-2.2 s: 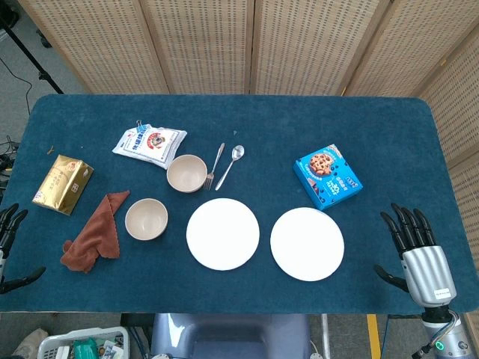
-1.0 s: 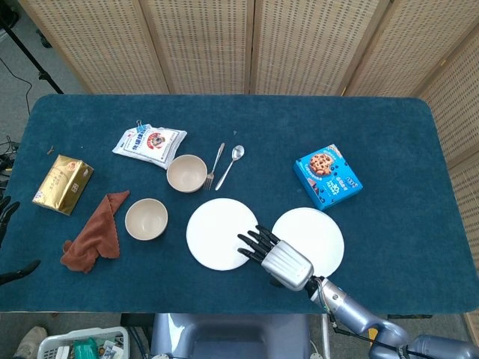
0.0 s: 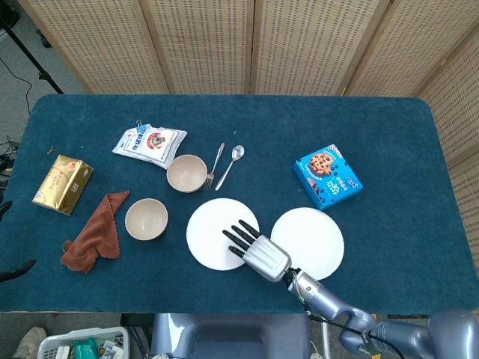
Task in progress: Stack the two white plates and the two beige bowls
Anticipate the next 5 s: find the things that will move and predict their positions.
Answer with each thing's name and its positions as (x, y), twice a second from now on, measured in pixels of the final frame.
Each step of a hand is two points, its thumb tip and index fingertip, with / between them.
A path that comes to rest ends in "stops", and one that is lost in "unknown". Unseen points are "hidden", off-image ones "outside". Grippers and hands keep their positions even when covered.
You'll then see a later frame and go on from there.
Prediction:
white plate: (223, 234) (223, 234) (223, 234) (223, 234) (231, 232) (258, 229) (289, 224) (307, 226) (310, 234) (308, 242) (313, 247)
left robot hand: (35, 260)/(12, 201) (35, 260)/(11, 201) (35, 260)/(11, 201) (35, 260)/(11, 201) (36, 261)/(13, 202) (38, 262)/(16, 203) (41, 263)/(20, 204) (43, 263)/(23, 204) (44, 263)/(25, 205) stops
right robot hand: (249, 262)/(228, 248) (243, 258)/(226, 248) (237, 254)/(227, 248) (235, 251)/(228, 247) (244, 247)/(238, 242) (274, 238)/(268, 230) (311, 232)/(306, 224) (330, 236)/(326, 229) (334, 245)/(328, 238) (335, 255)/(323, 246) (338, 263)/(317, 240)

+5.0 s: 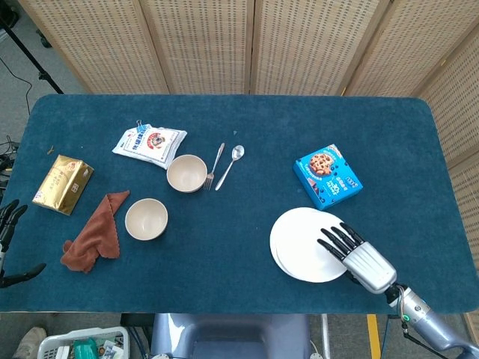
white plate: (313, 247) (322, 254) (323, 256) (323, 256) (321, 256) (316, 252) (310, 247) (307, 245) stops
left robot hand: (46, 264)/(27, 206) (47, 264)/(29, 206) (48, 264)/(30, 206) (48, 264)/(31, 206) (48, 264)/(31, 206) (47, 263)/(30, 205) (47, 263)/(29, 205) (47, 263)/(29, 205) (48, 262)/(32, 204) (66, 255)/(58, 198) (107, 239)/(115, 182)
right robot hand: (338, 263)/(317, 240) (363, 278)/(332, 239) (373, 285)/(343, 249) (371, 285)/(341, 251) (358, 277)/(331, 248) (346, 270)/(324, 245) (337, 263)/(318, 240) (334, 261)/(312, 235) (344, 257)/(320, 224) (372, 251)/(361, 204) (396, 250)/(411, 198)

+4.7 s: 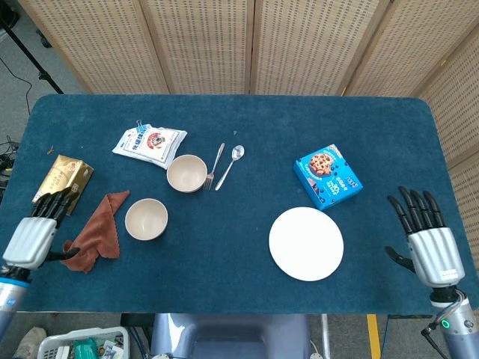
beige bowl: (186, 174) (186, 174) (186, 174) (186, 174) (186, 174) (191, 173) (183, 173) (156, 196) (145, 209) (147, 214) (145, 218)
left robot hand: (79, 249)/(78, 192) (125, 232)/(139, 176) (171, 214)/(185, 167) (178, 205)/(187, 177) (180, 197)/(184, 188) (180, 190)/(183, 183) (171, 189)/(173, 184) (141, 214)/(144, 210) (130, 227)/(133, 224) (132, 230)/(135, 227) (122, 238)/(131, 200)
right robot hand: (385, 248)/(388, 197) (402, 252)/(425, 199) (405, 248)/(427, 195) (407, 245)/(431, 194) (406, 246)/(430, 194) (406, 247)/(429, 194) (403, 249)/(426, 195) (399, 251)/(422, 198) stops

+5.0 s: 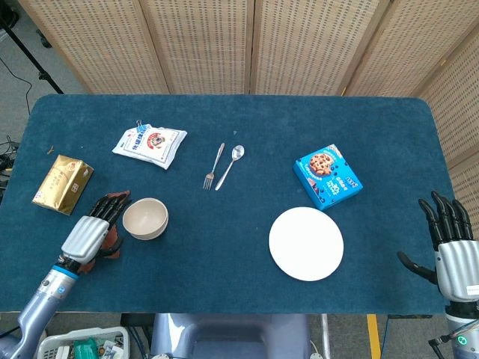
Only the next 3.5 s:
left robot hand: (122, 238)/(131, 200) (129, 259)/(143, 221) (138, 272)/(156, 234) (142, 275)/(162, 239) (144, 273)/(164, 239) (145, 272)/(166, 239) (141, 269)/(159, 233) (112, 263)/(119, 218)
right robot hand: (397, 253)/(419, 200) (395, 254)/(415, 201) (395, 254)/(415, 200) (395, 253)/(415, 200) (395, 253)/(415, 200) (395, 253)/(415, 200) (395, 253)/(414, 200) (394, 261)/(404, 207)

